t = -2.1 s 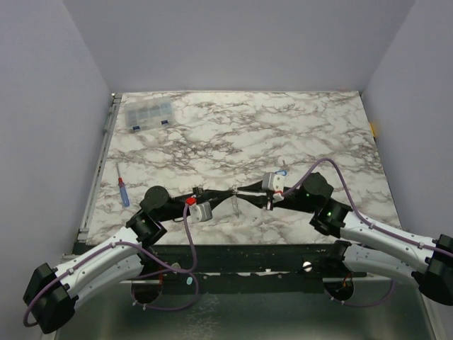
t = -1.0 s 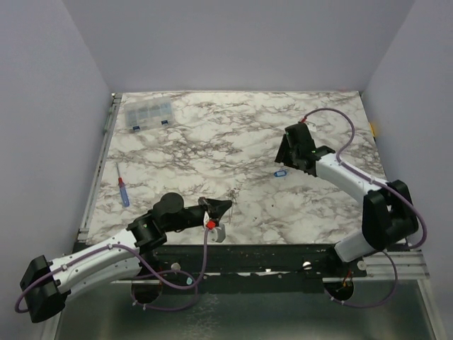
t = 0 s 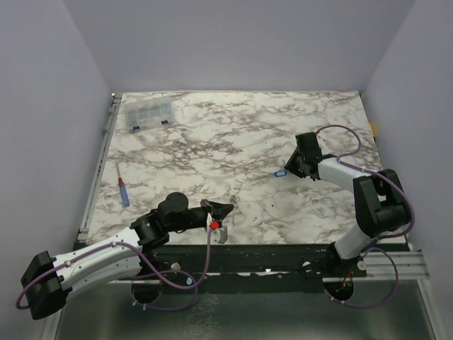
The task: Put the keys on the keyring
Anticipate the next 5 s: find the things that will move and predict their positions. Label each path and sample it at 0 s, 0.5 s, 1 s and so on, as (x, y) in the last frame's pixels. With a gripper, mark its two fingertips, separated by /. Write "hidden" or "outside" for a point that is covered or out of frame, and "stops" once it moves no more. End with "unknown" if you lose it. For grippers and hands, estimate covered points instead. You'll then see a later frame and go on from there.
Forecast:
key with blue tag: (280, 173) (280, 173) (281, 172) (285, 165) (284, 155) (280, 153) (271, 162) (253, 177) (252, 182) (251, 188) (250, 191)
metal keyring with flat plate: (234, 210) (234, 210) (234, 210) (234, 208) (239, 203) (252, 201) stops
robot's left gripper: (234, 208)/(234, 208) (234, 208)/(234, 208) (235, 209)/(235, 209) (235, 203)/(235, 203) (237, 196)/(237, 196) (247, 194)/(247, 194) (247, 201)/(247, 201) (252, 199)/(252, 199) (251, 197)/(251, 197) (249, 194)/(249, 194) (248, 193)/(248, 193)
robot's right gripper: (287, 167)/(292, 170) (288, 169)/(290, 171) (289, 169)/(289, 169) (289, 158)/(289, 158) (287, 148)/(287, 148) (283, 144)/(283, 144) (274, 157)/(274, 157) (254, 169)/(254, 169) (249, 176)/(250, 176) (249, 181)/(249, 182) (248, 185)/(248, 185)

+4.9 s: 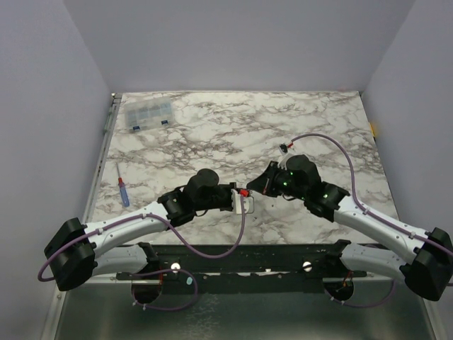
robot's left gripper: (248, 193)/(248, 193) (248, 193)/(248, 193) (247, 192)/(247, 192) (246, 191)/(246, 191) (246, 191)/(246, 191) (244, 190)/(244, 190) (244, 191)/(244, 191) (243, 188)/(243, 188) stops

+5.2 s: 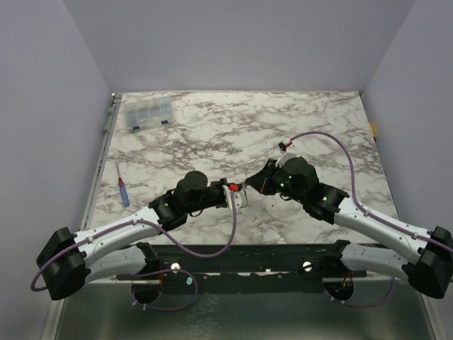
key with blue tag: (244, 186) (244, 185) (243, 182) (243, 178) (239, 173) (243, 180) stops
metal keyring with flat plate: (244, 196) (244, 195) (243, 192) (241, 189) (238, 186) (240, 195) (242, 197) (242, 197) (241, 198) (242, 198) (244, 194)
robot's left gripper: (242, 185)/(242, 185) (242, 184)/(242, 184) (242, 184)/(242, 184) (241, 181)/(241, 181) (238, 174)/(238, 174) (241, 183)/(241, 183) (242, 186)/(242, 186) (242, 186)/(242, 186) (242, 186)/(242, 186) (242, 185)/(242, 186) (239, 182)/(241, 196)
robot's right gripper: (247, 180)/(247, 180) (245, 179)/(248, 179) (245, 178)/(251, 178) (253, 174)/(261, 171) (248, 188)/(260, 171) (246, 189)/(254, 173) (245, 188)/(249, 178) (244, 187)/(246, 181) (244, 185)/(245, 183) (244, 184)/(244, 184) (247, 181)/(247, 180)

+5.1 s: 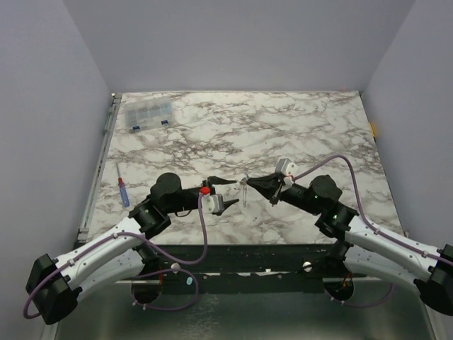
key with blue tag: (246, 179) (244, 183) (242, 187) (240, 190) (240, 193) (240, 195) (240, 196) (241, 195) (242, 195) (245, 192) (246, 187)
metal keyring with flat plate: (244, 193) (242, 196) (241, 199) (239, 202) (238, 202) (238, 203) (238, 205) (239, 205) (239, 204) (240, 206) (240, 202)
robot's left gripper: (237, 182)/(240, 199) (233, 168)/(237, 182) (247, 165)/(248, 176) (245, 178)/(245, 188) (244, 182)/(245, 190) (244, 182)/(244, 192) (244, 183)/(245, 195) (244, 185)/(244, 196) (245, 191)/(245, 192) (245, 182)/(245, 198) (244, 182)/(244, 193)
robot's right gripper: (248, 180)/(248, 179) (249, 178)/(249, 178) (245, 184)/(245, 184) (242, 191)/(242, 191) (242, 192)/(242, 191) (243, 193)/(243, 193) (243, 193)/(243, 193) (244, 194)/(244, 194) (245, 193)/(245, 193) (244, 194)/(244, 194) (244, 190)/(244, 189)

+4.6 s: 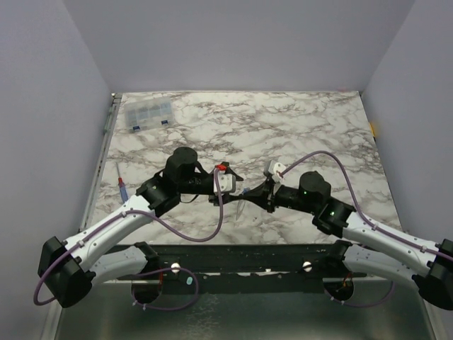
key with blue tag: (246, 191) (246, 186) (248, 184) (250, 182) (250, 184) (251, 184) (249, 183) (247, 182) stops
metal keyring with flat plate: (241, 207) (240, 201) (241, 202) (243, 203) (242, 199) stops
robot's left gripper: (244, 181)/(244, 198) (245, 184)/(245, 192) (247, 189)/(247, 189) (247, 186)/(247, 186) (246, 183)/(246, 183) (246, 181)/(246, 181) (246, 182)/(246, 182) (243, 179)/(244, 188) stops
robot's right gripper: (244, 193)/(244, 193) (244, 189)/(244, 189) (247, 191)/(247, 191) (248, 188)/(249, 186) (247, 187)/(250, 178) (249, 186)/(253, 177) (247, 184)/(248, 182) (246, 185)/(246, 185) stops

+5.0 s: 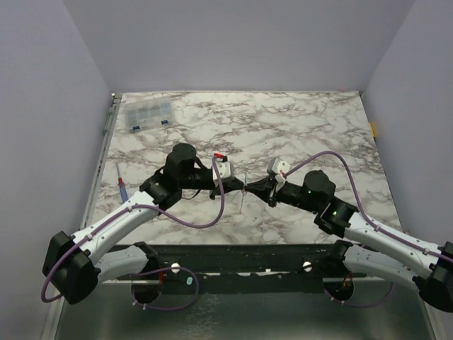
robot's right gripper: (246, 186)/(246, 186) (246, 189)/(253, 176) (245, 192)/(252, 177) (244, 184)/(248, 177) (246, 183)/(246, 182) (246, 186)/(246, 185) (246, 187)/(246, 186) (245, 190)/(245, 190) (243, 199)/(248, 185) (244, 187)/(248, 177) (243, 185)/(244, 181)

